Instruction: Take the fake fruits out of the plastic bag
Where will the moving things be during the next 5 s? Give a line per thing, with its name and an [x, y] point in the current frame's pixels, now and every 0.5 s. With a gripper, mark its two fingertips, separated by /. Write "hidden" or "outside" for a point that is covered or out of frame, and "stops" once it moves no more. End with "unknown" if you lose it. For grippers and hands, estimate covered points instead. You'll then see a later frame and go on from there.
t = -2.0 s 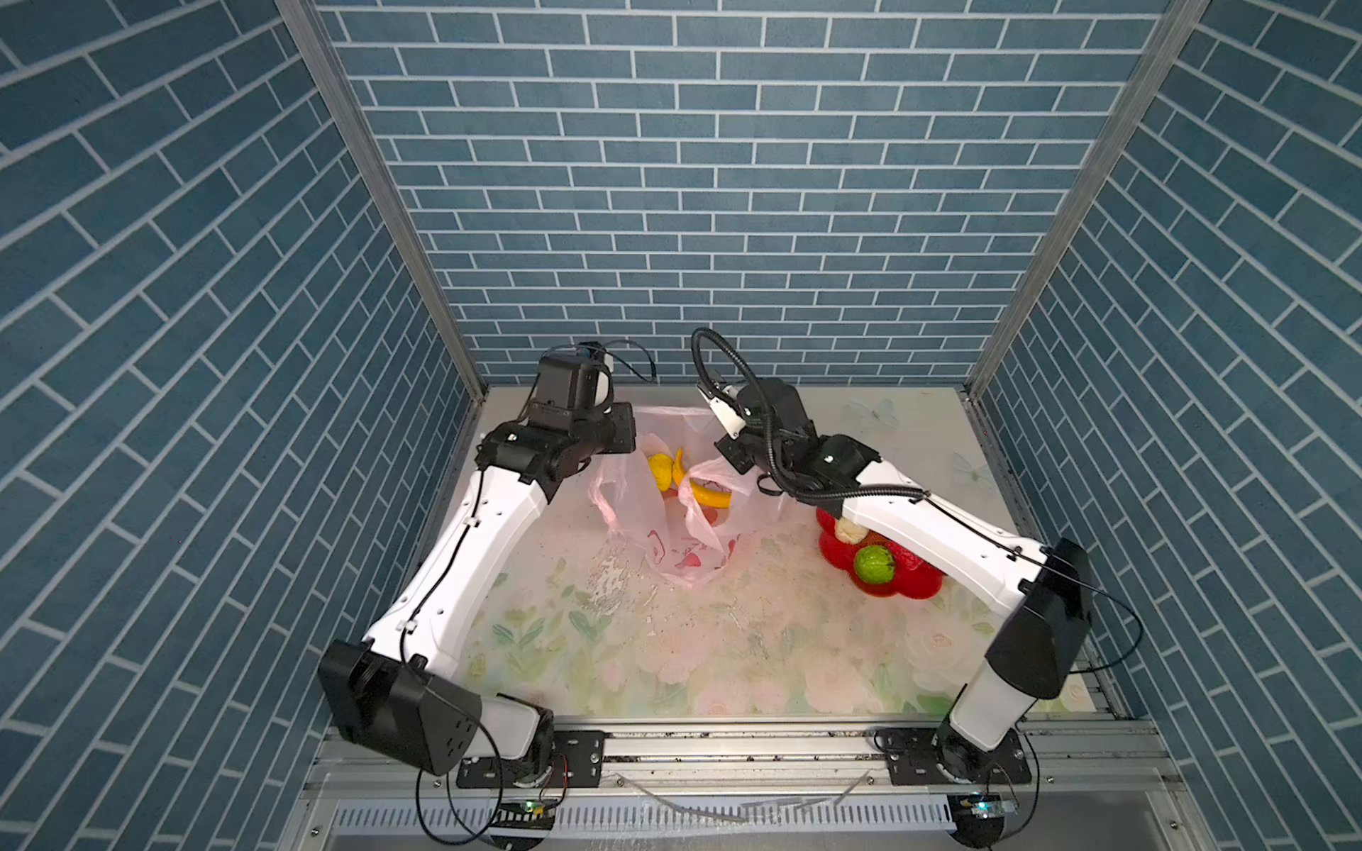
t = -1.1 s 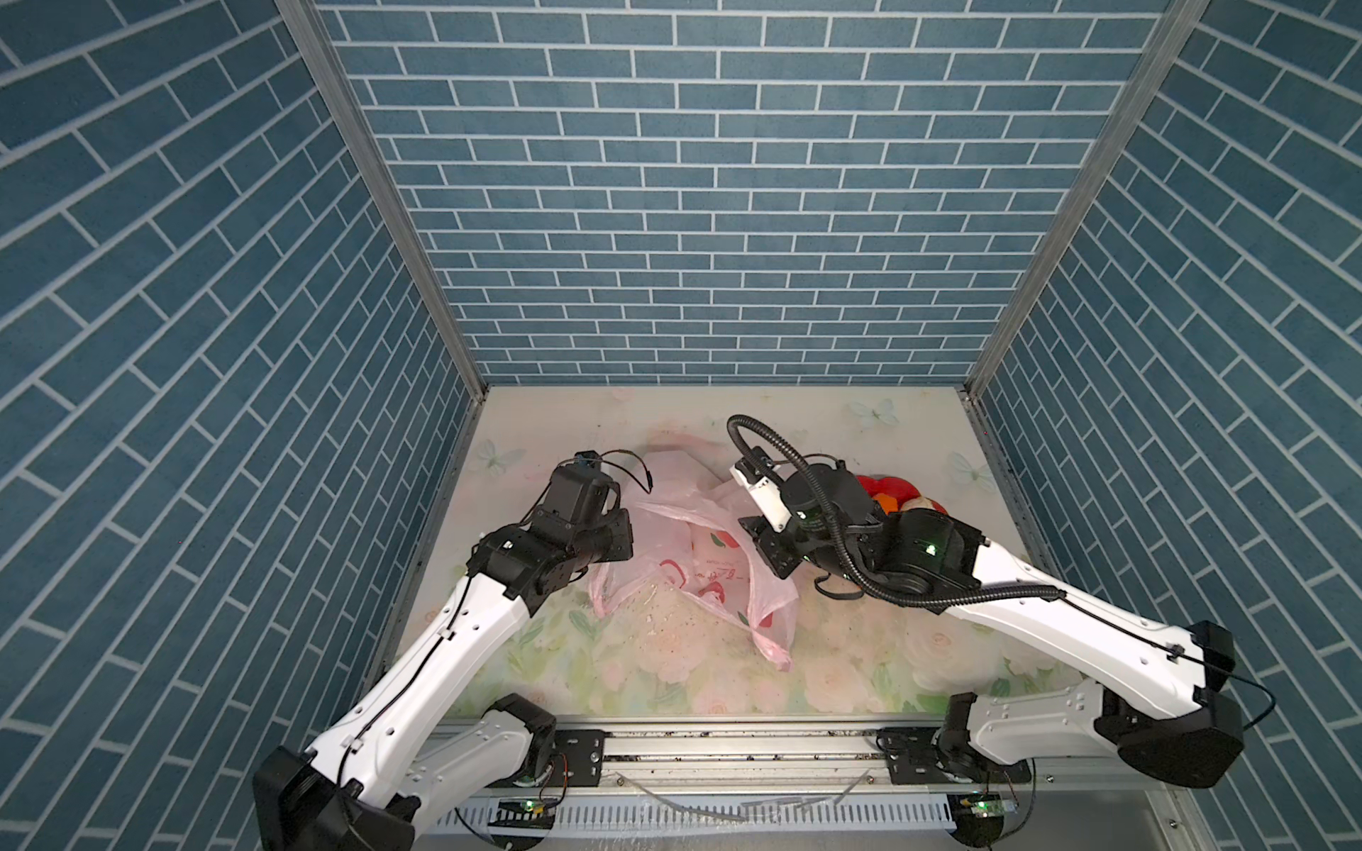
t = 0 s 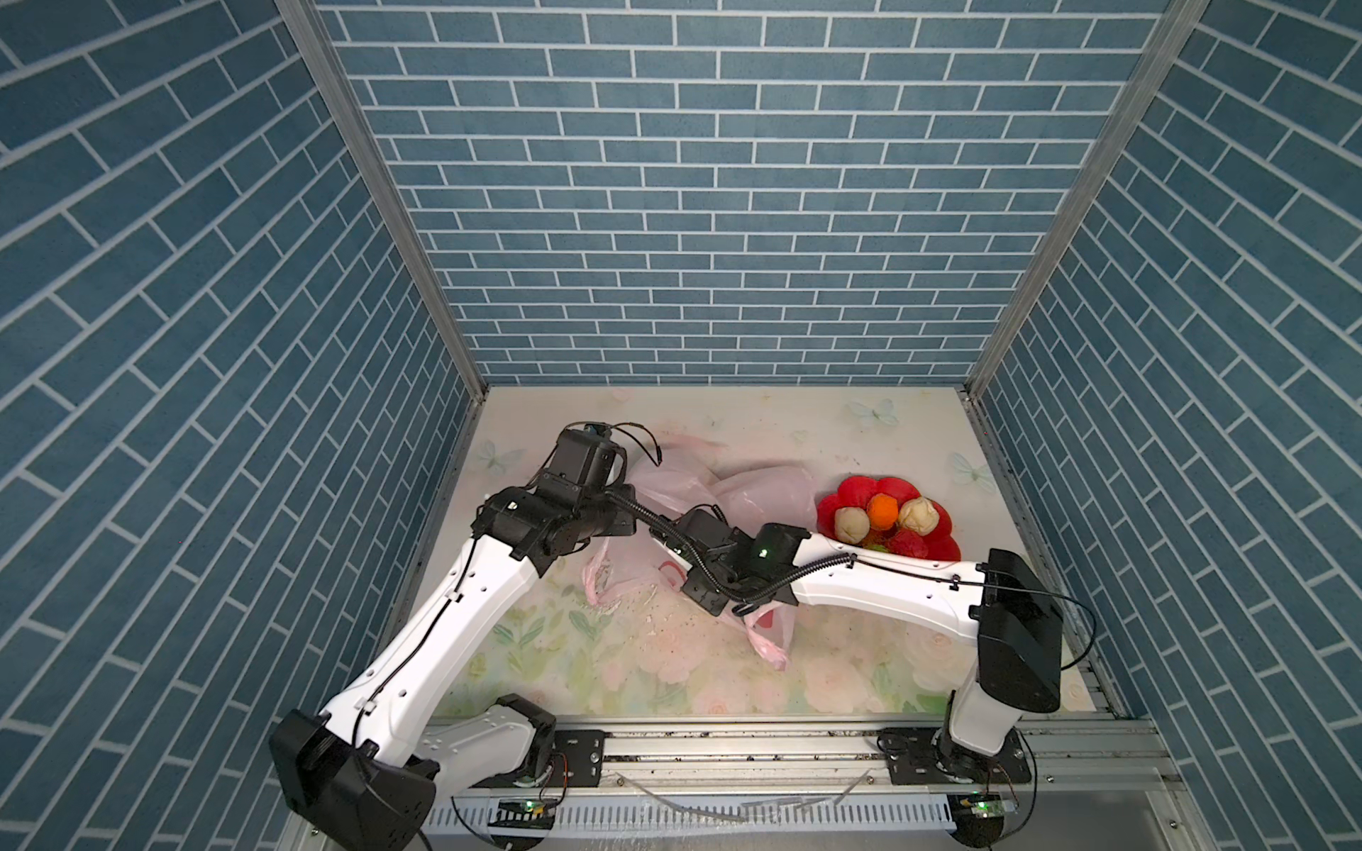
pink plastic bag: [702, 536] [704, 531] [710, 525] [718, 524] [721, 522] [723, 516] [725, 503] [726, 491] stops
robot's left gripper: [621, 505]/[626, 505] [633, 497]/[638, 497] [630, 521]/[646, 522] [596, 530]/[638, 528] [577, 521]/[634, 522] [626, 520]/[640, 521] [632, 517]/[640, 517] [638, 514]/[647, 515] [656, 522]/[663, 522] [660, 534]/[667, 535] [653, 549]/[660, 550]
robot's right gripper: [699, 571]/[699, 571] [717, 561]/[717, 561] [715, 523]/[715, 523] [716, 511]/[716, 511] [722, 506]/[722, 506] [724, 502]/[725, 502] [708, 496]/[722, 489] [704, 502]/[720, 491] [711, 507]/[729, 496] [718, 510]/[723, 507] [718, 497]/[718, 497]

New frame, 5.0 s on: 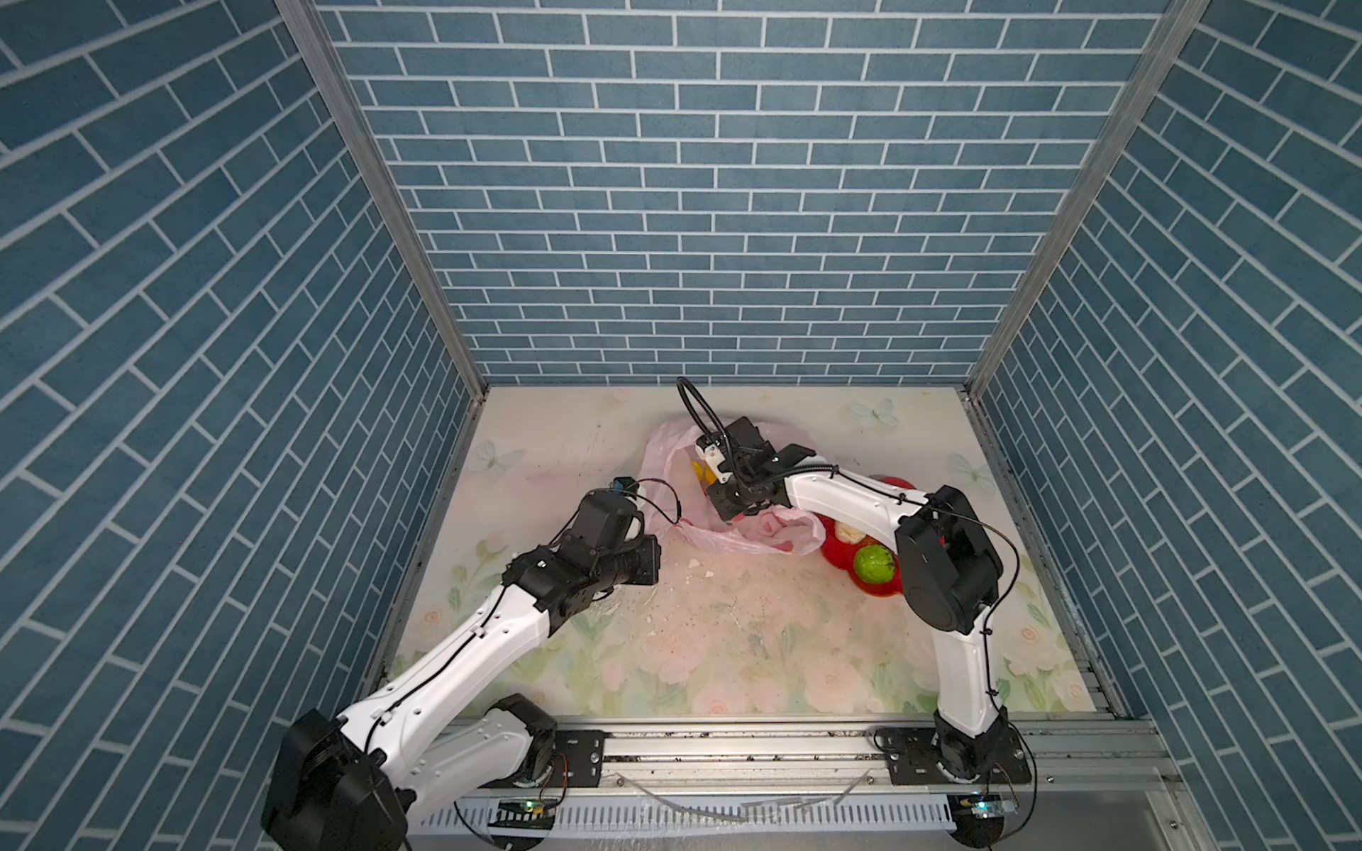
pink plastic bag: [730, 487] [730, 494] [709, 491] [694, 487] [685, 485] [686, 484] [691, 481] [697, 483] [706, 496] stops
yellow banana: [715, 485] [713, 487] [700, 489] [691, 489] [686, 489] [692, 488] [701, 491] [704, 497] [706, 498] [703, 501] [707, 513]
robot's left gripper: [653, 549]/[660, 550] [643, 551]/[649, 551] [631, 580]/[637, 580] [631, 591]/[637, 591] [637, 598]/[643, 598] [639, 585]/[644, 586] [647, 565]/[653, 565] [651, 553]/[656, 554] [634, 538]/[640, 538] [634, 525]/[648, 524] [643, 533]/[651, 532]
robot's right gripper: [718, 497]/[718, 497] [713, 503]/[717, 499] [702, 504]/[720, 486] [688, 487]/[707, 468] [677, 487]/[694, 467] [682, 491]/[697, 473] [687, 496]/[695, 486] [692, 500]/[697, 494] [695, 501]/[700, 494] [694, 507]/[699, 499] [691, 512]/[698, 504]

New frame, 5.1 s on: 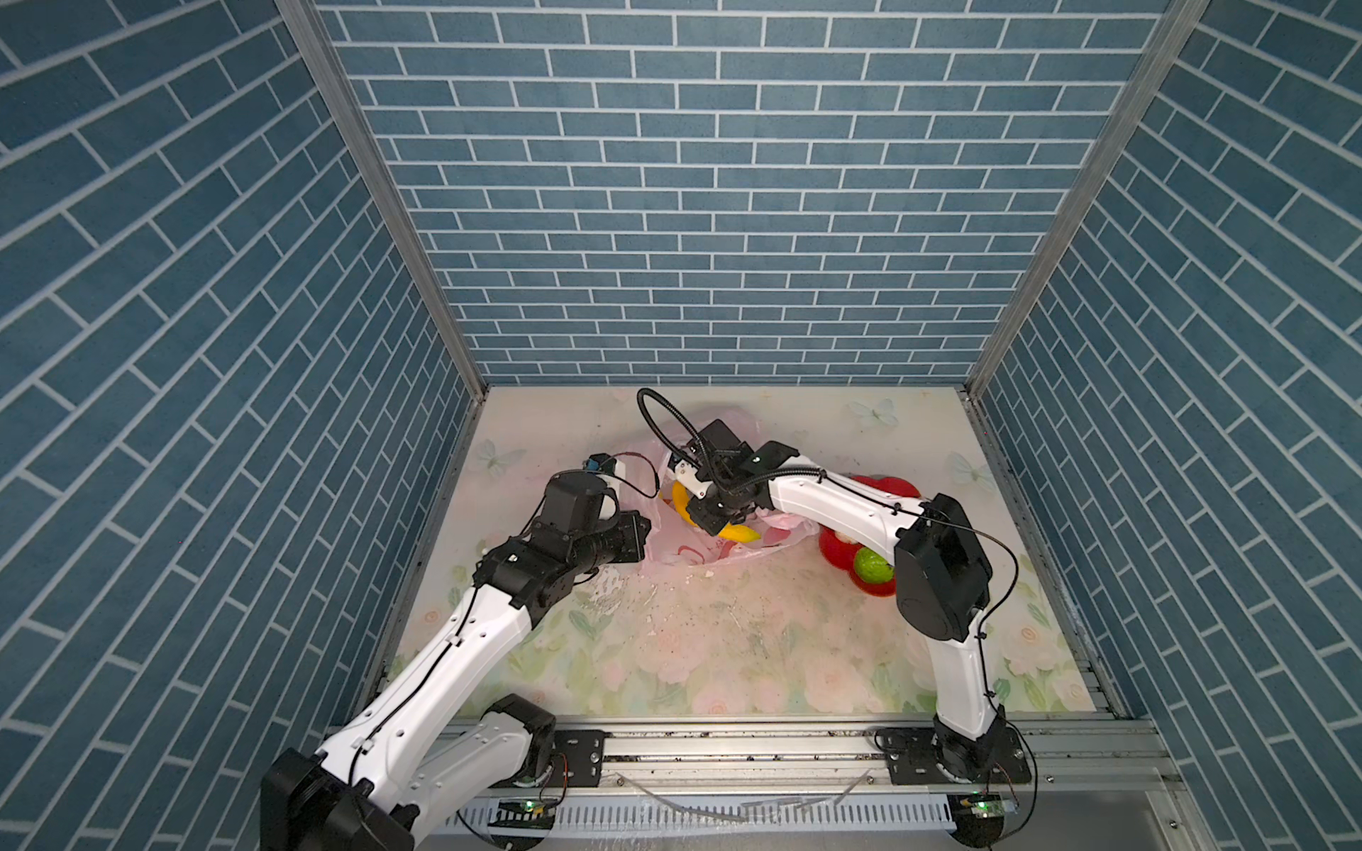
yellow banana: [709, 517] [717, 528] [727, 532] [722, 523] [715, 508] [743, 488] [848, 454] [884, 506] [889, 525] stops
robot's left gripper: [644, 524]/[649, 524] [630, 480]/[634, 480] [618, 468]/[622, 467] [630, 491]/[634, 491] [631, 494]/[635, 493] [634, 489]/[638, 488] [633, 498]/[637, 497] [629, 506]/[633, 506] [626, 512]/[630, 511] stops
robot's right gripper: [693, 519]/[699, 512] [701, 531]/[707, 525] [711, 538]/[717, 531] [708, 523]/[715, 516] [704, 510]/[710, 503] [723, 494]/[729, 486] [835, 435]/[845, 431] [869, 496]/[879, 495] [871, 512]/[880, 510] [874, 520]/[883, 518] [871, 524]/[887, 522]

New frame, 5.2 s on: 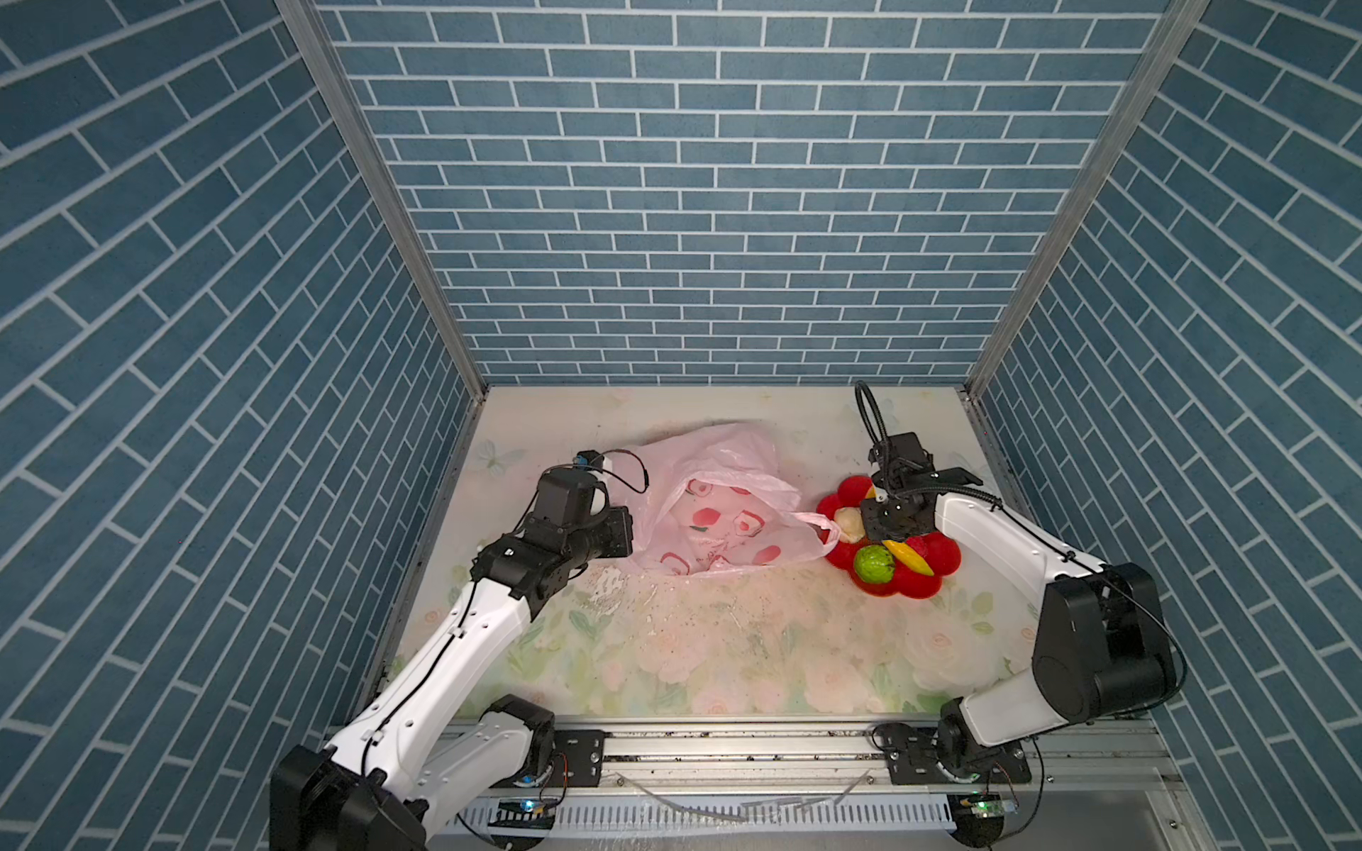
pink plastic bag: [713, 500] [711, 500] [707, 498] [704, 494] [713, 485] [713, 491] [702, 506] [688, 501] [675, 497] [667, 500] [658, 505]
robot's left gripper: [627, 520]/[632, 520] [625, 523]/[630, 523] [619, 526]/[623, 526] [615, 512]/[619, 512] [674, 403]/[678, 403] [665, 471]/[668, 472] [630, 555]/[634, 556] [625, 575]/[629, 575] [629, 594]/[633, 595] [624, 588]/[627, 589] [618, 584]/[622, 584]
robot's right gripper: [869, 527]/[891, 524] [845, 511]/[868, 505] [726, 527]/[736, 522] [704, 530]/[711, 528] [698, 509]/[705, 507] [688, 508]/[704, 506] [669, 507]/[693, 503] [636, 499]/[672, 494] [609, 496]/[643, 493] [593, 517]/[625, 512] [589, 536]/[617, 531]

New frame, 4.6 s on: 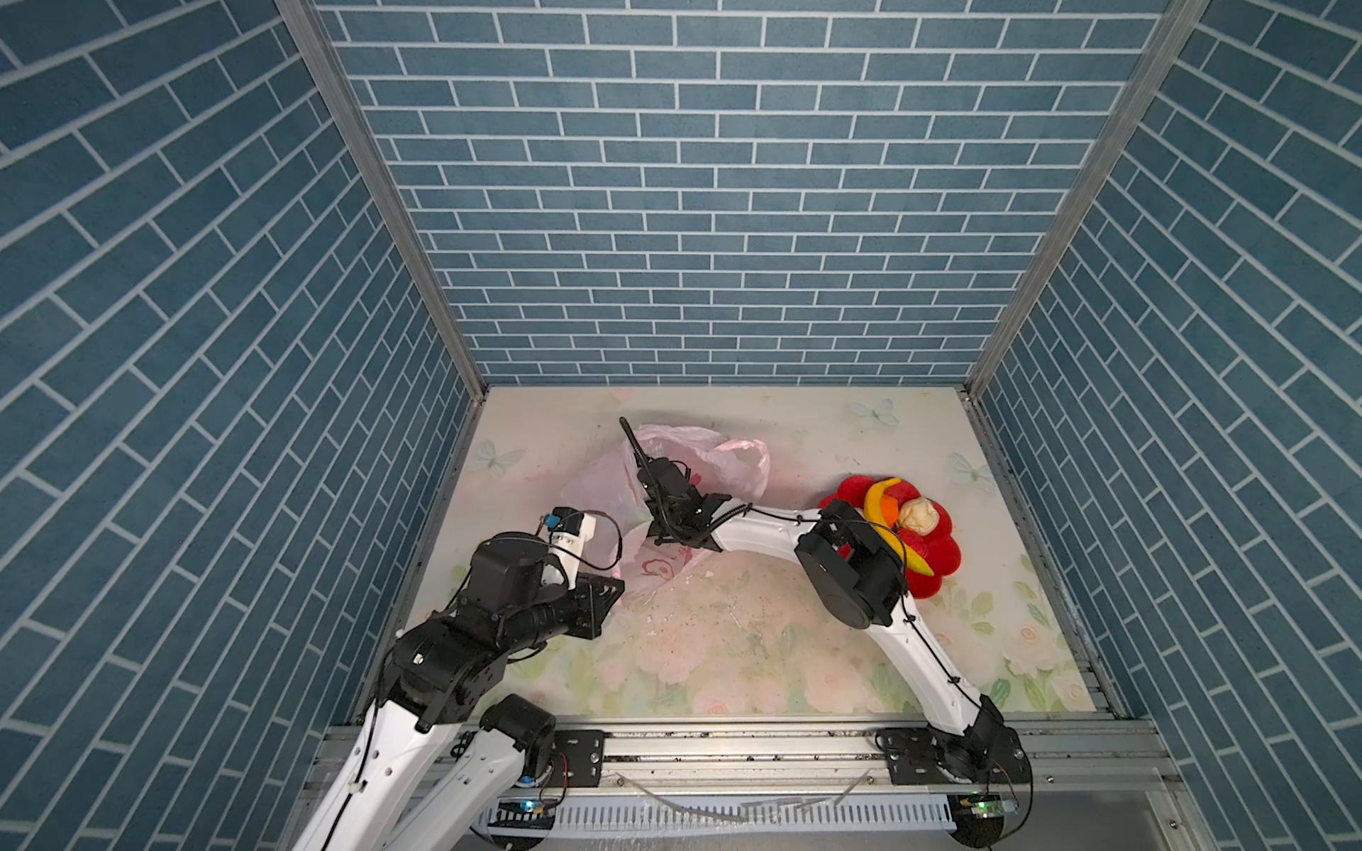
pink plastic bag: [664, 502] [656, 506] [660, 506] [661, 501] [681, 485] [687, 474] [687, 470] [682, 481] stops
round yellow fruit: hidden hidden hidden [642, 505] [659, 521] [699, 518] [832, 473] [910, 507] [929, 528] [938, 543] [943, 551]
robot's left gripper: [621, 585]/[625, 586] [618, 584]/[622, 584] [611, 579]/[615, 579] [603, 551]/[607, 551] [618, 500]/[622, 499] [622, 479]/[626, 478] [622, 472]/[627, 471] [627, 453]/[638, 452] [622, 451]/[648, 448] [618, 455]/[646, 453] [578, 467]/[620, 461]
robot's right gripper: [590, 526]/[621, 521] [592, 536]/[616, 531] [611, 529]/[624, 527] [632, 509]/[646, 508] [654, 530]/[670, 527] [688, 529]/[705, 524] [826, 472]/[846, 472] [909, 506]/[929, 513] [918, 534]/[938, 542] [913, 532]/[952, 549] [921, 535]/[969, 556]

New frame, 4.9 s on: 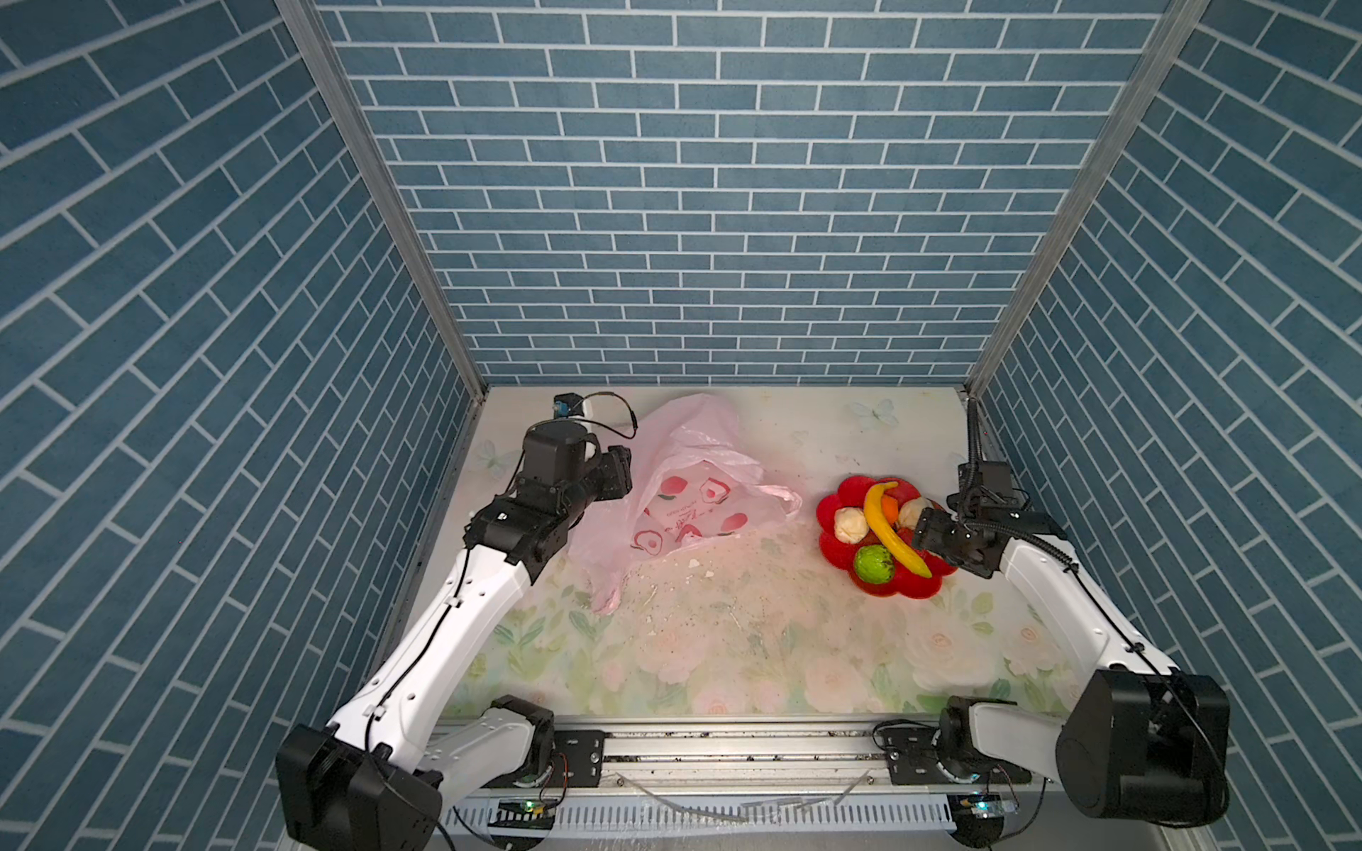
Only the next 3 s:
robot's left gripper: [595, 456]/[628, 452] [527, 509]/[582, 493] [497, 522]/[552, 506] [504, 516]/[556, 505] [518, 504]/[570, 498] stops
robot's right gripper: [919, 536]/[962, 555] [954, 532]/[1011, 561] [968, 534]/[1022, 564] [942, 515]/[993, 535] [919, 510]/[971, 524] stops

